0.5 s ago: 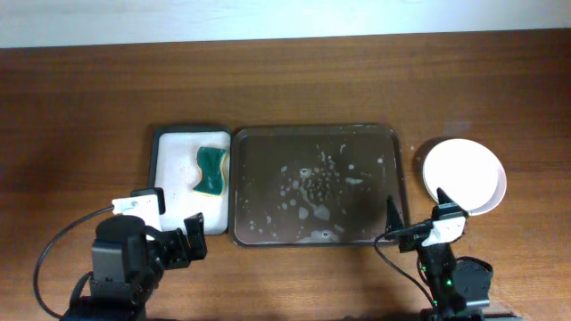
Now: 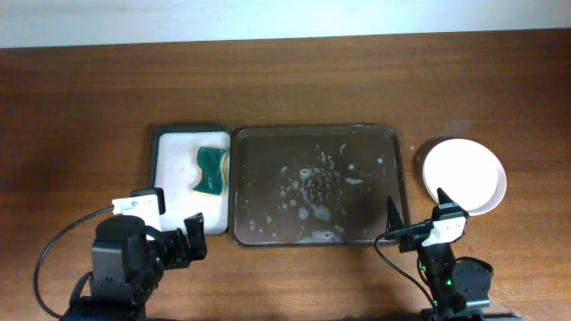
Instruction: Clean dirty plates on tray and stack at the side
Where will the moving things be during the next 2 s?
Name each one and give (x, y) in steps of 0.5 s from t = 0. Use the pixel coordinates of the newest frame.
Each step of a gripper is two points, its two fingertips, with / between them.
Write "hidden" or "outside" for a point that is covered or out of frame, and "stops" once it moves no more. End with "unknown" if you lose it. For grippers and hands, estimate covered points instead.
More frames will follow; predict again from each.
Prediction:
robot's left gripper: (151, 222)/(201, 216) (152, 218)/(199, 213) (156, 202)/(204, 207) stops

